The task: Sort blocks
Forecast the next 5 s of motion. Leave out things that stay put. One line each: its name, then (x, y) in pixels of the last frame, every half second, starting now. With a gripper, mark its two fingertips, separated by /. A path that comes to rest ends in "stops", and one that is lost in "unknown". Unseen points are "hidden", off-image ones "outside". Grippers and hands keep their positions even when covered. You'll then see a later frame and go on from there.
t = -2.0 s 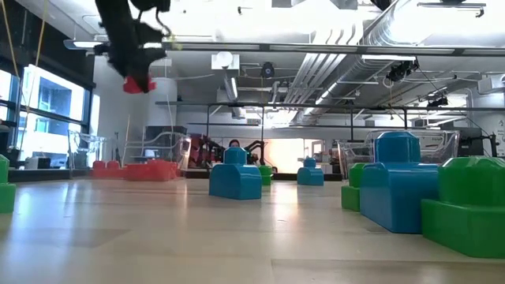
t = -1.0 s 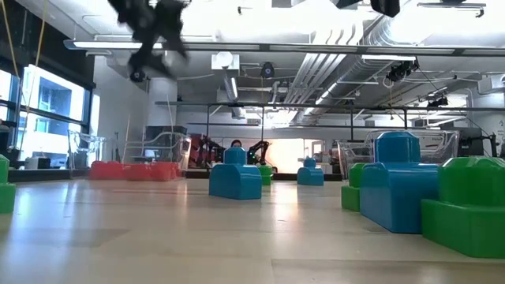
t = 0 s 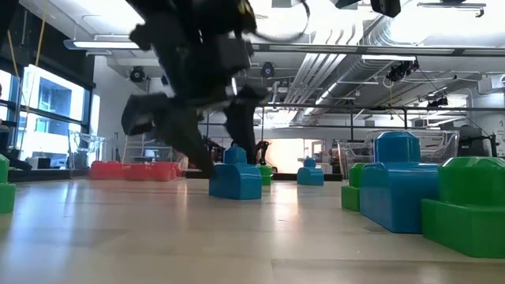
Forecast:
blue one-stud block: (235, 176) (246, 154) (269, 77) (286, 27) hidden hidden hidden hidden hidden hidden hidden
robot's left gripper: (253, 163)/(218, 176) (239, 176)/(232, 177) (279, 77)/(281, 72) (286, 35)/(289, 27) (290, 24)/(294, 18) (351, 66)/(357, 61) (369, 104)/(384, 99) (315, 63)/(319, 45) (243, 40)/(243, 38) (175, 22)/(175, 22) (147, 22)/(147, 22)
robot's right gripper: (337, 6)/(337, 6) (335, 5)/(335, 5) (357, 17)/(357, 17) (394, 85)/(394, 85) (362, 85)/(362, 85) (365, 17)/(365, 17) (364, 15)/(364, 15) (369, 15)/(369, 15) (348, 13)/(348, 13) outside (453, 122)/(453, 122)

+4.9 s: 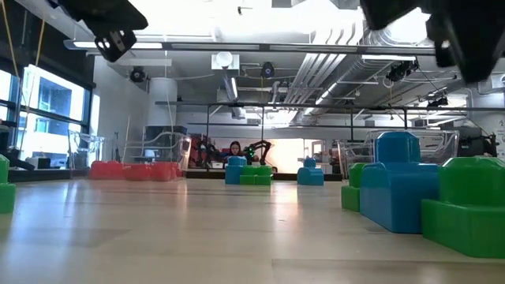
green two-stud block: (376, 189) (376, 189) (376, 189) (312, 189) (294, 188) stops
red two-stud block: hidden hidden hidden hidden hidden hidden hidden hidden hidden (350, 185) (311, 184)
blue rounded block: (402, 186) (402, 186) (402, 186) (402, 186) (402, 186) (402, 186) (402, 186) (400, 186) (394, 186) (387, 186) (387, 186)
robot's left gripper: (146, 24)/(146, 24) (150, 21)/(150, 21) (150, 24)/(150, 24) (150, 25)/(150, 25) (145, 35)/(145, 35) (149, 37)/(149, 37) stops
robot's right gripper: (471, 90)/(471, 90) (399, 144)/(399, 144) (409, 153)/(409, 153) (336, 160)/(336, 160) (399, 67)/(399, 67) (441, 149)/(441, 149) (428, 152)/(428, 152) (442, 176)/(442, 176) (378, 174)/(378, 174) (342, 170)/(342, 170) (339, 171)/(339, 171)

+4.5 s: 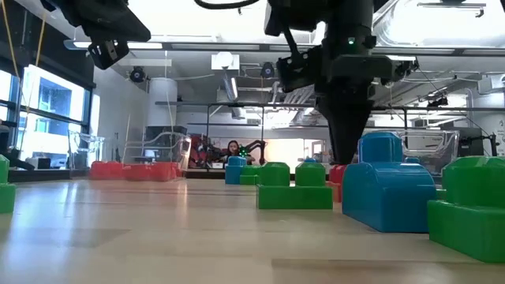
red two-stud block: (350, 185) (311, 184) (272, 183) (256, 182) (256, 182) (256, 182) (252, 166) (240, 125) (232, 53) (232, 24) (231, 21)
robot's left gripper: (149, 37)/(149, 37) (150, 38)/(150, 38) (149, 39)/(149, 39) (119, 23)/(119, 23) (117, 4)/(117, 4) (165, 25)/(165, 25) (192, 35)/(195, 26) (184, 16)/(187, 2) outside (216, 8)/(220, 2) (219, 12)/(225, 7)
robot's right gripper: (342, 170)/(342, 170) (339, 171)/(339, 171) (281, 162)/(281, 162) (258, 106)/(258, 106) (262, 117)/(262, 122) (271, 161)/(259, 160) (274, 190)/(264, 188) (258, 167)/(257, 167) (245, 59)/(245, 59) (243, 27)/(243, 27) (242, 26)/(242, 26)

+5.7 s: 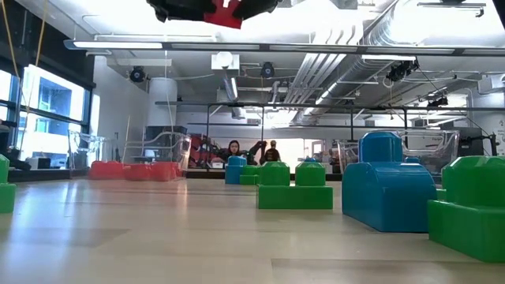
green two-stud block: (294, 188) (294, 188) (294, 188) (294, 188) (294, 188) (294, 188) (294, 188) (294, 188) (294, 187) (304, 104) (461, 22)
red two-stud block: (224, 13) (220, 9) (210, 19) (173, 85) (150, 145) (148, 163) stops
robot's left gripper: (213, 19)/(217, 11) (217, 14)/(218, 3) (215, 16)/(217, 11) (161, 95)/(166, 96) (148, 128)/(165, 124) (194, 61)/(201, 37) (202, 78)/(210, 56) (216, 47)/(222, 14) (218, 28)/outside outside outside
robot's right gripper: (235, 17)/(235, 17) (231, 12)/(231, 12) (230, 11)/(231, 12) outside outside/(278, 3) (308, 4)/(306, 15) (324, 101)/(313, 111) (296, 168)/(282, 169) (295, 202)/(287, 198) (289, 111)/(289, 111) (468, 44)/(467, 46)

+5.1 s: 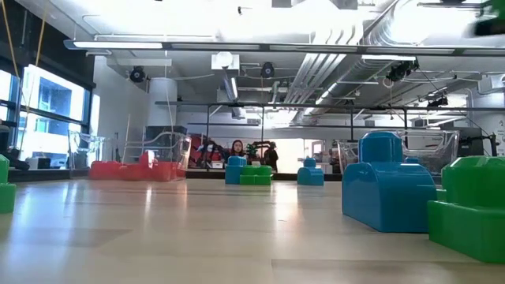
green block: (466, 194) (466, 194) (466, 194) (466, 194) (466, 194) (465, 182) (464, 170) (464, 158) hidden hidden hidden
robot's right gripper: outside outside outside (499, 48)/outside (453, 144)/(495, 142) (476, 184)/outside (499, 224)/outside (462, 180)/(465, 179) (449, 14)/(449, 14) outside outside

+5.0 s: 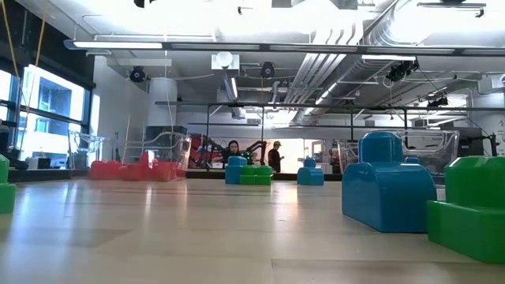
long green four-stud block: (263, 175) (263, 175) (263, 175) (263, 175) (263, 175) (269, 176) (279, 179) (288, 181) (288, 181) (283, 161) (278, 140)
robot's left gripper: outside outside outside outside outside stops
robot's right gripper: outside outside (296, 36)/(315, 48) (268, 134)/(276, 136) (265, 156)/(265, 156) (270, 167)/(270, 167) (275, 174)/(275, 174) (271, 131)/(271, 131) (307, 134)/(309, 136) (314, 184)/(321, 185) (318, 187)/(318, 187)

